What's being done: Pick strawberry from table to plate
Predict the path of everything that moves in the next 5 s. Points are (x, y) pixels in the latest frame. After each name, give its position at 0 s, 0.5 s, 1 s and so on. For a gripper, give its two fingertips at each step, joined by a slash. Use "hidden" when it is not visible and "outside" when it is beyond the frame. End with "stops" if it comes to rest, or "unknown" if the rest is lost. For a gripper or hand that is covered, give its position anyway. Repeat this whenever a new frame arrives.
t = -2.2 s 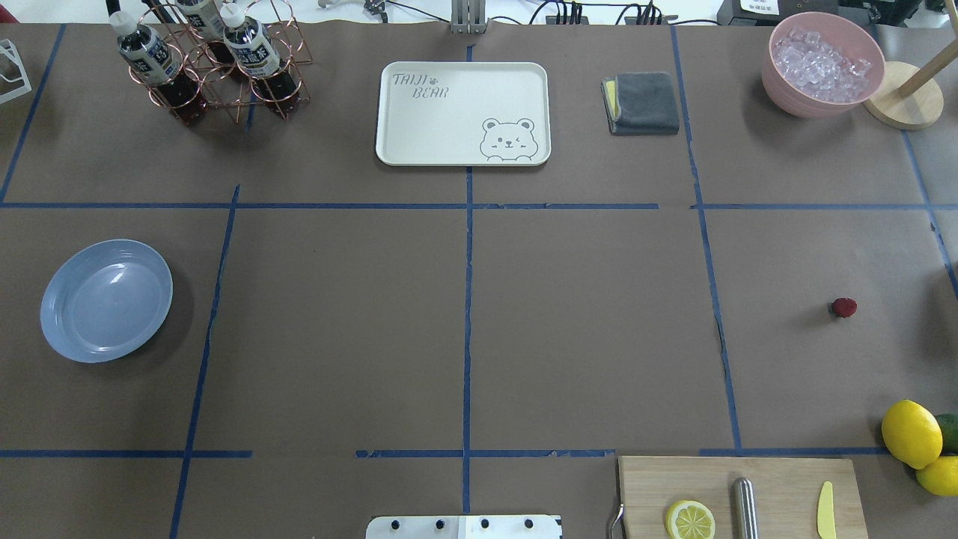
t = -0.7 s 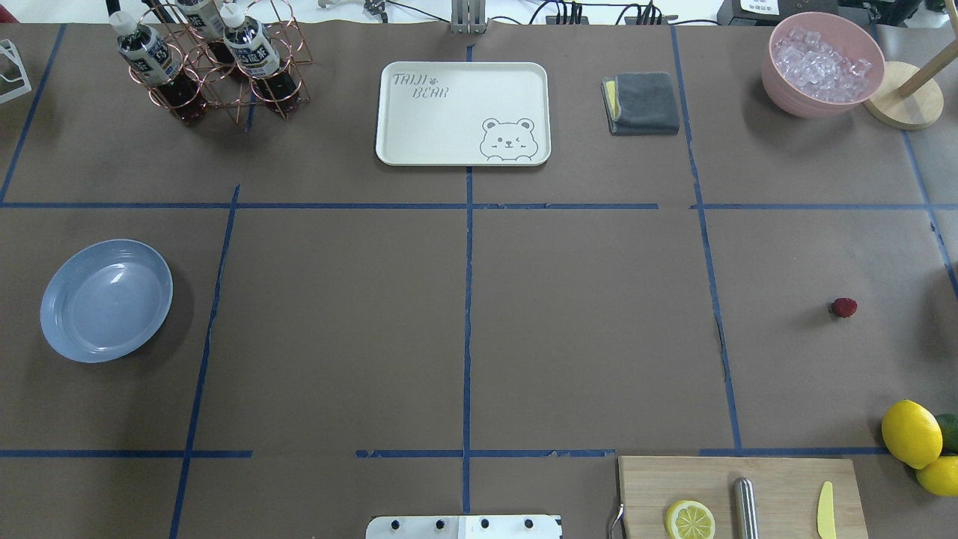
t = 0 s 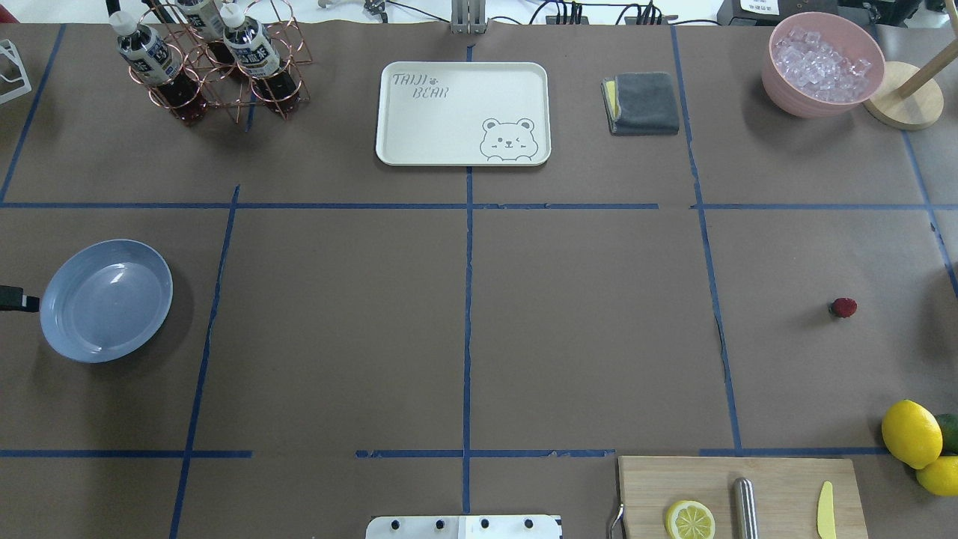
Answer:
blue plate: (106, 301) (106, 301) (106, 301) (108, 301) (110, 301) (125, 301) (208, 198) (330, 201) (439, 261) (473, 301) (477, 308)
robot's left gripper: outside/(35, 304) (21, 298)/(68, 293) (41, 295)/(70, 292) (47, 298)/(70, 296) (57, 302)/(66, 301) (61, 301)/(65, 300) (137, 201)/(140, 200) (276, 205)/(279, 204) (382, 284)/(384, 282) (415, 325)/(418, 324) (371, 296)/(404, 278)

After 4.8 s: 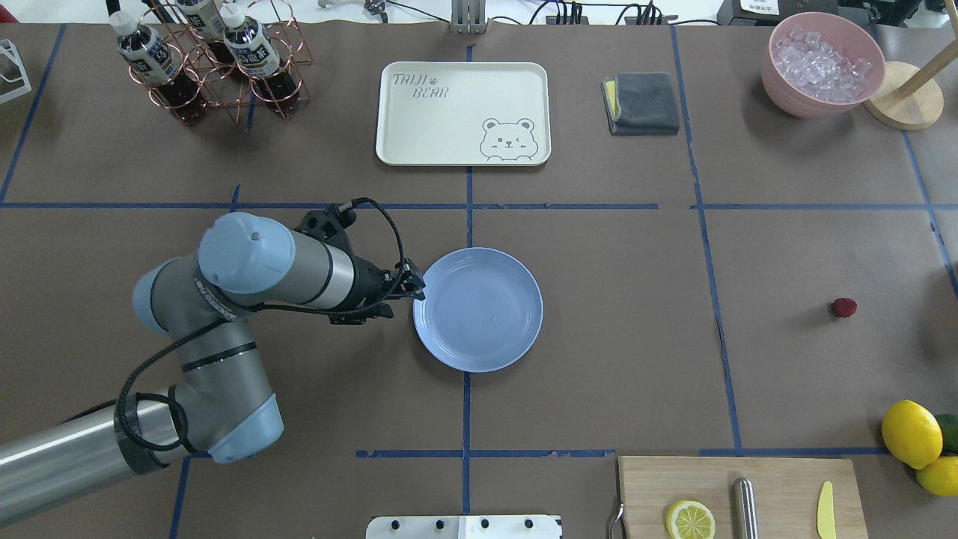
red strawberry: (844, 307) (844, 307) (844, 307) (844, 307) (844, 307) (844, 307) (840, 306) (818, 289) (698, 270) (576, 251) (495, 283)
robot's left gripper: (396, 311)/(416, 300) (315, 257)/(364, 234) (231, 186)/(290, 172) (165, 149)/(228, 141) (161, 149)/(224, 142) (161, 150)/(224, 143) (162, 150)/(225, 144) (155, 152)/(218, 148) (108, 151)/(171, 158) (16, 122)/(80, 139) outside/(22, 138)
robot's right gripper: outside outside (868, 235)/(924, 237) (832, 282)/(884, 282) (817, 299)/(868, 299) (822, 304)/(869, 304) (831, 304)/(850, 304) (807, 286)/(825, 286) (701, 238)/(720, 239) (567, 245)/(587, 247) (477, 282)/(497, 283)

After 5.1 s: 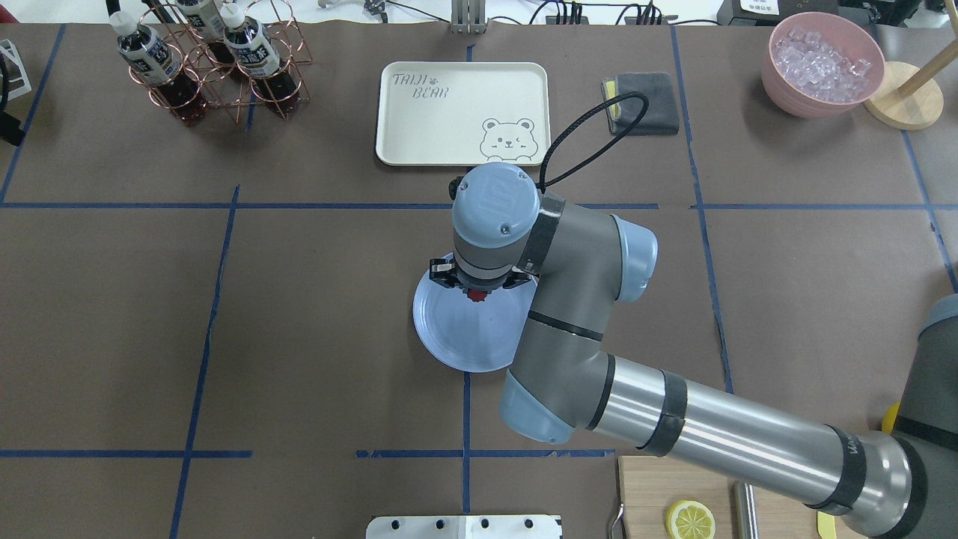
robot's left gripper: outside/(18, 138) outside/(14, 138) outside/(10, 136) outside/(7, 134) outside outside outside outside outside outside outside
robot's right gripper: (468, 288)/(488, 288) (461, 295)/(481, 295) (462, 298)/(482, 298) (448, 283)/(504, 284) (525, 239)/(588, 235) (716, 196)/(781, 181) (934, 197)/outside outside outside stops

